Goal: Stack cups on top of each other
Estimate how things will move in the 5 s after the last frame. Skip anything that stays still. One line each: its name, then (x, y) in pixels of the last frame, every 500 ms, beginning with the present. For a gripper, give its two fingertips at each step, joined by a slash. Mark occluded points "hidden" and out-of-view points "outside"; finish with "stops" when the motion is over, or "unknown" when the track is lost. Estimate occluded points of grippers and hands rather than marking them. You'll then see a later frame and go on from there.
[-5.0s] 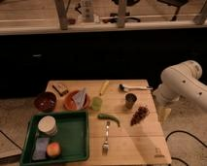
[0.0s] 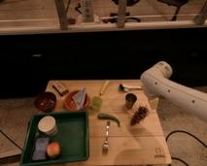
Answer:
robot's right gripper: (154, 109)/(143, 89) (153, 109)/(142, 90) (152, 110)/(140, 91) (151, 110)/(139, 92) (150, 111)/(137, 93) (149, 111)/(136, 94) (149, 111)/(134, 95) (148, 111)/(132, 95) (147, 111)/(131, 96) (146, 111)/(129, 96) (146, 110)/(128, 97)

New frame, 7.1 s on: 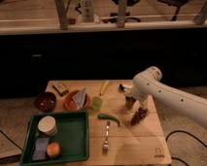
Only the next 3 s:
robot's right gripper: (144, 109)/(126, 97) (141, 107)/(124, 96) (141, 106)/(123, 95) (141, 107)/(123, 95) (140, 107)/(123, 95) (137, 106)/(126, 98) (132, 103)/(130, 101)

